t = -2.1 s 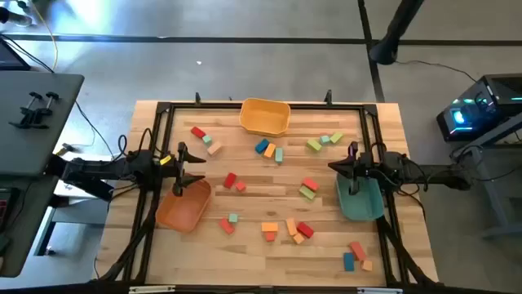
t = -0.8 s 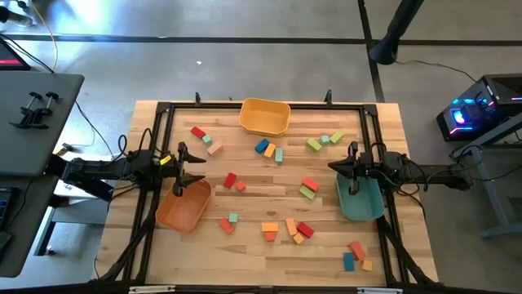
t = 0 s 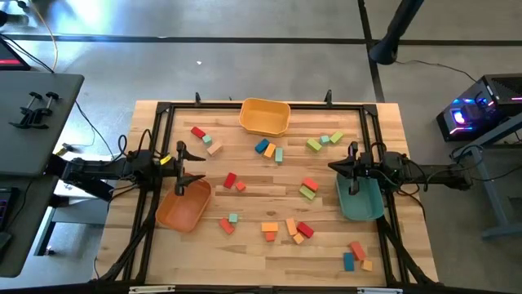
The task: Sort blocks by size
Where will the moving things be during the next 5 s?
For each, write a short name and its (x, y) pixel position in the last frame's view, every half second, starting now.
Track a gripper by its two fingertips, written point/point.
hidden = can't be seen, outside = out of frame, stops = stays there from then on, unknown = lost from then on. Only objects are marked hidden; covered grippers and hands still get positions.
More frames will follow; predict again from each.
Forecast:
coral rectangular block: (357, 251) (357, 251) (357, 251) (357, 251) hidden hidden hidden (365, 256) (367, 256) hidden hidden
robot's right gripper: (328, 165)/(328, 165) (332, 171)/(332, 171) (342, 204)/(342, 204) (318, 211)/(318, 211) (346, 256)/(350, 250) (356, 253)/(367, 243) (355, 248)/(363, 242) (359, 246)/(360, 245) (358, 247)/(367, 242) (366, 253)/(378, 249) (363, 252)/(376, 248)

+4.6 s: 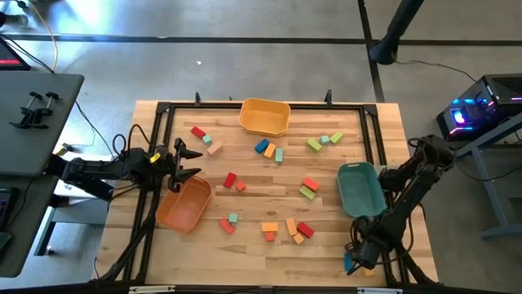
coral rectangular block: hidden hidden hidden hidden (367, 256) (366, 257) hidden hidden (356, 197) (357, 195) hidden
robot's right gripper: (365, 253)/(378, 248) (364, 252)/(376, 247) (364, 253)/(377, 250) (366, 256)/(379, 252) (359, 254)/(371, 249) (358, 260)/(368, 256) (362, 252)/(368, 249) (352, 213)/(357, 208) (356, 198)/(361, 194) (361, 193)/(368, 184) (319, 184)/(327, 174)

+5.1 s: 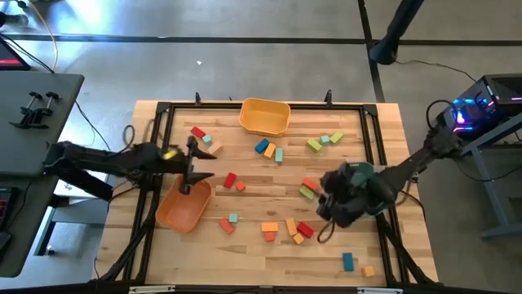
small teal cube: (233, 218) (233, 218) hidden hidden hidden hidden hidden hidden hidden hidden (191, 210)
robot's left gripper: (218, 159)/(216, 175) (240, 184)/(237, 199) (238, 211)/(237, 226) (235, 213)/(236, 226) (236, 211)/(237, 219) (243, 204)/(244, 210) (198, 192)/(200, 197) (190, 203)/(193, 209) (194, 205)/(198, 216) (242, 216)/(237, 230) (267, 182)/(268, 194)
robot's right gripper: (312, 192)/(319, 181) (282, 211)/(286, 198) (275, 212)/(278, 200) (274, 213)/(277, 200) (275, 214)/(278, 201) (275, 214)/(278, 201) (275, 213)/(278, 201) (276, 213)/(279, 200) (282, 212)/(286, 199) (284, 210)/(288, 198) (289, 213)/(294, 200)

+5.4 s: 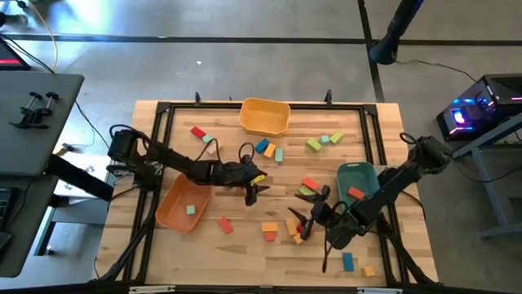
robot's left gripper: (267, 175)/(269, 186) (267, 183)/(268, 195) (239, 171)/(242, 183) (228, 168)/(234, 178) (227, 169)/(234, 179) (227, 172)/(233, 182) (231, 171)/(230, 182) (222, 171)/(219, 182) (222, 174)/(221, 176) (268, 135)/(268, 136) (270, 119)/(271, 121)

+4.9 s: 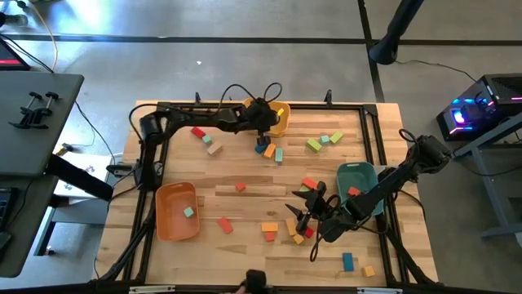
robot's left gripper: (271, 121)/(272, 123) (267, 113)/(268, 120) (262, 116)/(264, 123) (241, 139)/(243, 144) (234, 117)/(237, 121) (220, 97)/(225, 100) (224, 90)/(228, 94) (225, 135)/(229, 140) (216, 145)/(220, 148) (218, 144)/(222, 147) (220, 139)/(224, 142)
robot's right gripper: (286, 204)/(292, 193) (286, 204)/(292, 193) (286, 205)/(292, 194) (285, 199)/(291, 188) (280, 150)/(286, 140) (285, 113)/(293, 105) (281, 115)/(287, 105) (273, 155)/(276, 143) (274, 171)/(276, 159) (301, 158)/(305, 146) (315, 147)/(321, 138)

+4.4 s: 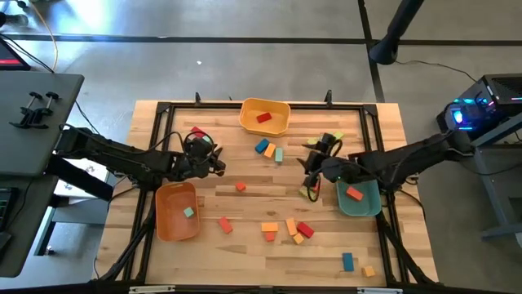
small teal cube: hidden hidden hidden hidden hidden hidden hidden (297, 149) (292, 165) (290, 171) (290, 174)
robot's left gripper: (218, 145)/(222, 148) (220, 139)/(224, 142) (220, 138)/(224, 142) (218, 135)/(222, 138) (218, 135)/(222, 138) (218, 136)/(222, 139) (226, 141)/(229, 145) (257, 168)/(257, 174) (285, 168)/(284, 178) (297, 166)/(298, 176) (297, 169)/(298, 176)
robot's right gripper: (298, 157)/(303, 146) (312, 148)/(318, 138) (326, 144)/(329, 135) (325, 148)/(325, 138) (322, 143)/(322, 133) (327, 145)/(325, 136) (322, 137)/(323, 132) (296, 149)/(296, 143) (288, 174)/(286, 168) (286, 177)/(284, 171) (287, 181)/(284, 175)

